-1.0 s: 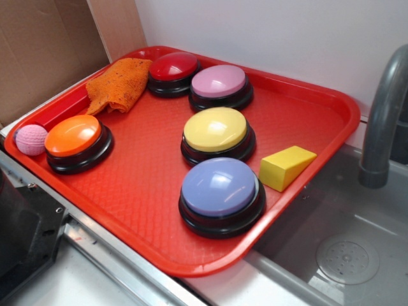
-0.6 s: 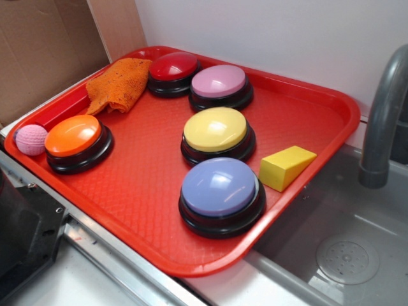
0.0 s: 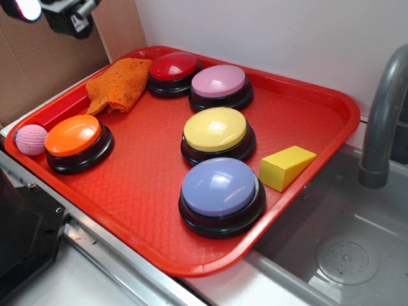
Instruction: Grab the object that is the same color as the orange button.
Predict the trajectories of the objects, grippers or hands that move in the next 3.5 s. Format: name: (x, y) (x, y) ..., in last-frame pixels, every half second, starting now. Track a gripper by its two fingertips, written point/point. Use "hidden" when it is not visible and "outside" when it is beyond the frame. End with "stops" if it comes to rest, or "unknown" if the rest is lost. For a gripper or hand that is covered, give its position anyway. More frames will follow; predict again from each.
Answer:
orange cloth: (119, 85) (119, 85) (119, 85) (119, 83) (118, 82) (118, 81) (117, 80) (124, 52)
robot's right gripper: (38, 23)/(79, 35) (58, 42)/(97, 53) (91, 79)/(121, 91) (105, 89)/(131, 100) (104, 88)/(125, 96) (109, 90)/(122, 94) (108, 85)/(118, 88) (110, 40)/(120, 43)

